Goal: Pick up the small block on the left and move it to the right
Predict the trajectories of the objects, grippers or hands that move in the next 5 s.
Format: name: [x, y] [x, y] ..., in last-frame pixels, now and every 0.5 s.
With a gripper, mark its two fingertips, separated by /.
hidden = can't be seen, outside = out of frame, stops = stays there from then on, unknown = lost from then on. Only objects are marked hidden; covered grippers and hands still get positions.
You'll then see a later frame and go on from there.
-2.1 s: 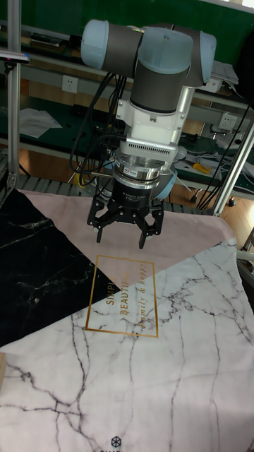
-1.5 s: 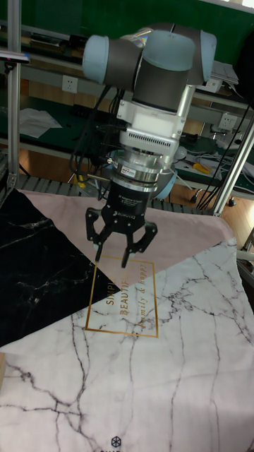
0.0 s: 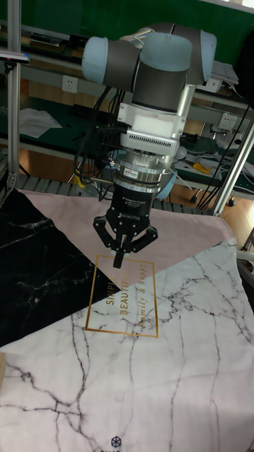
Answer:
black two-finger gripper: [115, 267]/[119, 268] [111, 271]/[115, 272] [107, 274]/[111, 275] [89, 288]/[93, 289] [62, 309]/[65, 310] [37, 327]/[42, 328] [24, 334]/[33, 335] [11, 341]/[25, 343] [0, 347]/[16, 350] [0, 352]/[7, 355] [0, 363]/[7, 366]

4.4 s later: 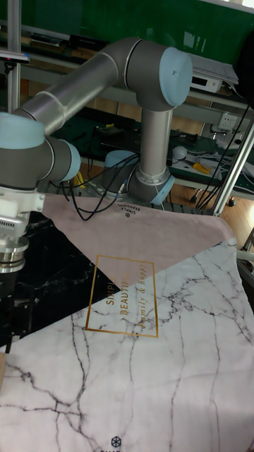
small wooden block: [2, 370] [2, 370] [2, 370] [1, 370] [0, 370] hidden hidden hidden [57, 317] [60, 304] [72, 299]
black two-finger gripper: [0, 350]/[8, 353] [0, 361]/[7, 364] [0, 372]/[6, 375] [0, 373]/[4, 376] [0, 375]/[3, 377] [0, 367]/[2, 369] [0, 356]/[1, 359] [11, 342]/[23, 345] [39, 319]/[77, 321] [42, 307]/[79, 309] [54, 302]/[91, 304]

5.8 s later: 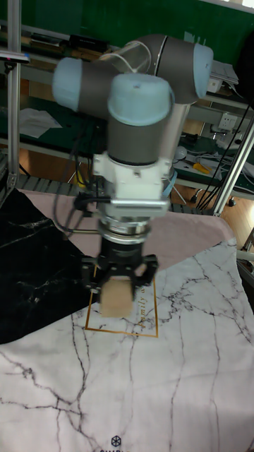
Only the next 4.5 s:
small wooden block: [116, 298] [155, 319] [194, 340] [191, 344] [187, 348] [187, 351] [188, 354] [189, 357] stops
black two-finger gripper: [99, 303]/[134, 301] [138, 322]/[173, 323] [177, 340]/[212, 344] [174, 343]/[208, 349] [171, 346]/[204, 354] [170, 348]/[201, 356] [169, 350]/[199, 357] [169, 352]/[197, 358] [141, 331]/[153, 334] [123, 319]/[127, 320]

